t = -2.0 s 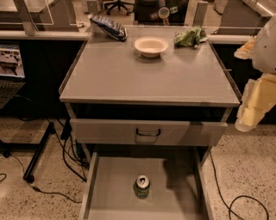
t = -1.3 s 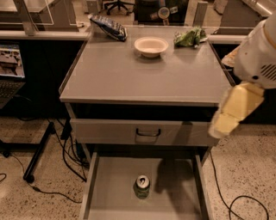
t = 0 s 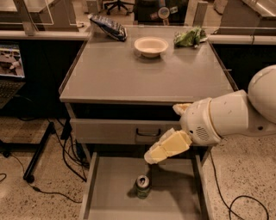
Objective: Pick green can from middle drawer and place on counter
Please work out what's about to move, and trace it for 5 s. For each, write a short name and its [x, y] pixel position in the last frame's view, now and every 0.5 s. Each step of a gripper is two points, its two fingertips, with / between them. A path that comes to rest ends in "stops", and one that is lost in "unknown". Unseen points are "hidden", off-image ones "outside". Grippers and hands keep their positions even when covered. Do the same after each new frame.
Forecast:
robot gripper with yellow fingers: [147, 159]/[174, 107] [148, 167]/[174, 113] [152, 178]/[173, 125] [151, 181]/[173, 128] [140, 186]/[167, 137] [137, 186]/[162, 144] [136, 185]/[161, 145] [136, 187]/[160, 138] [141, 182]/[163, 127] [143, 179]/[164, 127] [146, 177]/[166, 128]

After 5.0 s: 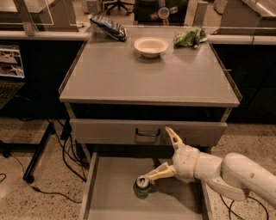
robot gripper with yellow fingers: [146, 177]/[166, 128] [145, 184]/[167, 138] [143, 191]/[168, 148] [142, 197]/[168, 156] [139, 198]/[164, 157] [136, 198]/[161, 159] [133, 199]/[159, 162] [131, 200]/[157, 164] [129, 201]/[154, 166] [128, 201]/[151, 168] [128, 198]/[147, 171]

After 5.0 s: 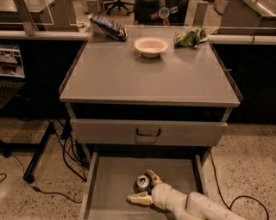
green soda can: [142, 187] [142, 187] [143, 186] [144, 185] [147, 182] [151, 176] [160, 165] [165, 158] [171, 152] [176, 144] [178, 133]
robot gripper with yellow fingers: [128, 198]/[147, 171] [131, 191]/[143, 173] [132, 188]/[143, 173] [134, 185]/[144, 172] [137, 182]/[147, 168] [142, 177]/[151, 162] [150, 168]/[156, 150] [155, 163]/[159, 143] [160, 159]/[163, 136] [164, 153]/[165, 127] [165, 143]/[166, 115]

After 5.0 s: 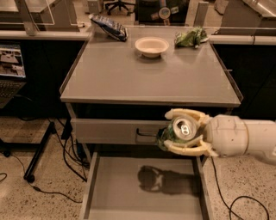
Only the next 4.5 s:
green soda can: [178, 133] [183, 98] [184, 81] [183, 74] [178, 72] [175, 71] [171, 71] [170, 70] [169, 73] [168, 75]
robot gripper with yellow fingers: [165, 143]/[166, 115] [170, 105]/[174, 78] [172, 84]/[178, 61] [170, 75]/[178, 56] [165, 72]/[175, 55] [162, 70]/[172, 54] [159, 70]/[170, 53] [157, 69]/[168, 52] [155, 74]/[170, 53] [153, 79]/[171, 54]

